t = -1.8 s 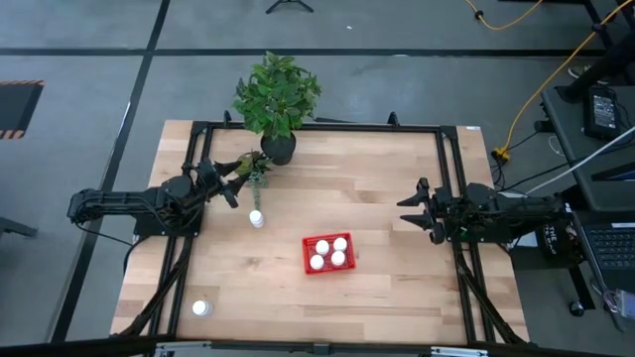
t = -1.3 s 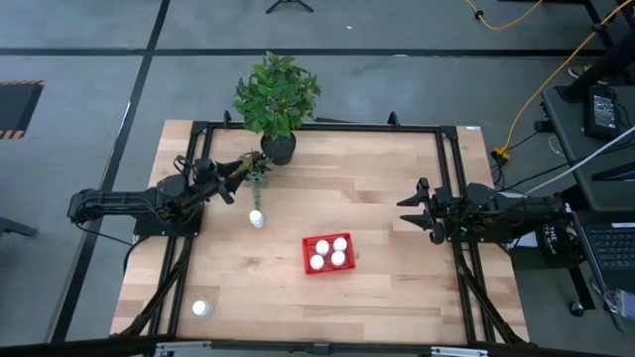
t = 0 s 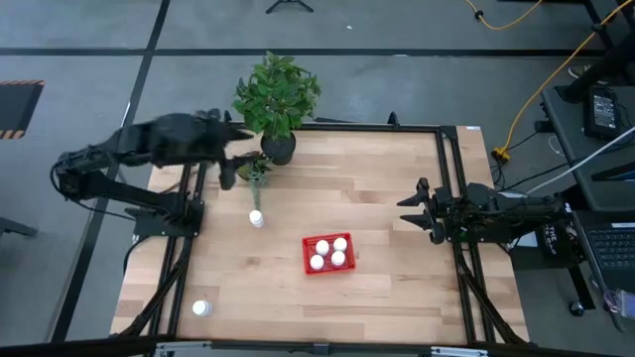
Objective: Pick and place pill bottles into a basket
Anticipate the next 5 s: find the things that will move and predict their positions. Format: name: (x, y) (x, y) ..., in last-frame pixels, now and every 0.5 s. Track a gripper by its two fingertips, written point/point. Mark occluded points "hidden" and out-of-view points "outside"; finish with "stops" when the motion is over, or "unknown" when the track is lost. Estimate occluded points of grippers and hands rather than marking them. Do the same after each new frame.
white pill bottle: (256, 218) (256, 218) (256, 218) (256, 218) (257, 218) (261, 220) (266, 223) (276, 226) (295, 227) (302, 231) (306, 237)
robot's left gripper: (253, 137)/(258, 155) (251, 173)/(256, 188) (243, 195)/(249, 213) (254, 206)/(258, 225) (258, 209)/(263, 228) (259, 211)/(263, 225) (265, 219)/(267, 228) (278, 219)/(276, 230) (299, 222)/(298, 233) (315, 238)/(313, 248) (312, 235)/(311, 245)

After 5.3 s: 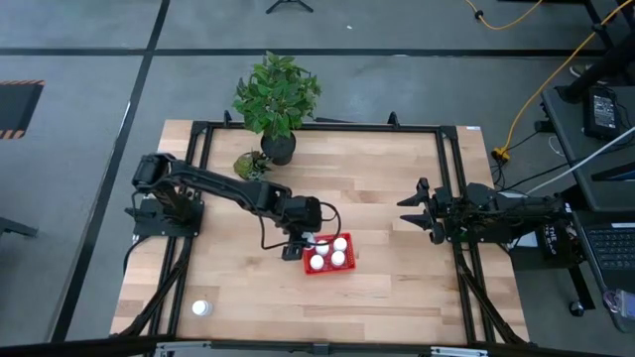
robot's left gripper: (311, 235)/(310, 245) (312, 238)/(310, 249) (313, 242)/(312, 252) (314, 244)/(313, 254) (315, 241)/(313, 257) (315, 236)/(312, 252) (283, 269)/(277, 287) (243, 251)/(244, 271) (208, 290)/(206, 309) (192, 294)/(190, 313) (200, 296)/(198, 316)

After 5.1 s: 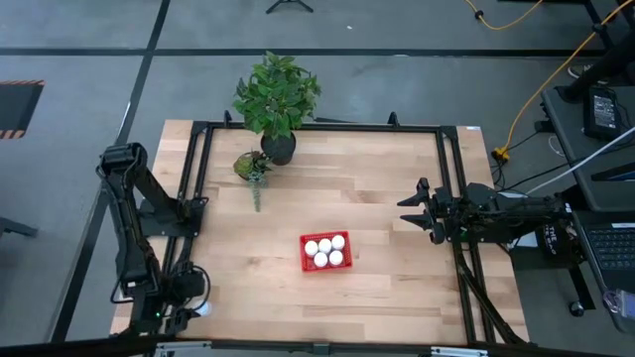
white pill bottle: (201, 307) (202, 308) (203, 313) (203, 315) (225, 301) (260, 275) (297, 260) (310, 255) stops
robot's left gripper: (202, 295)/(201, 315) (204, 298)/(203, 319) (205, 302)/(204, 322) (205, 313)/(204, 325) (225, 301)/(224, 314) (263, 272)/(261, 283) (298, 255)/(296, 267) (309, 252)/(307, 264) stops

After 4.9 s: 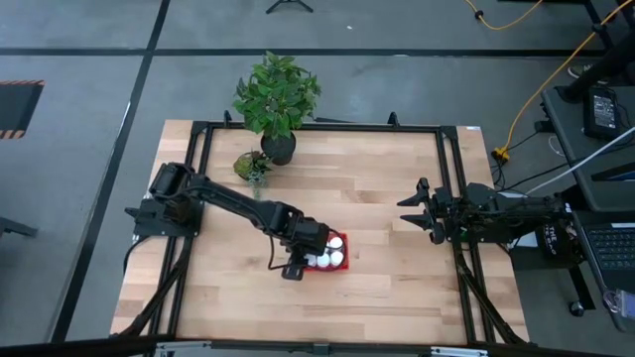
robot's left gripper: (311, 253)/(308, 264) (311, 254)/(309, 264) (309, 256)/(306, 272) (307, 240)/(305, 258) (289, 205)/(286, 224) (224, 170)/(220, 190) (252, 202)/(245, 219) (252, 192)/(248, 210) (252, 183)/(252, 201) stops

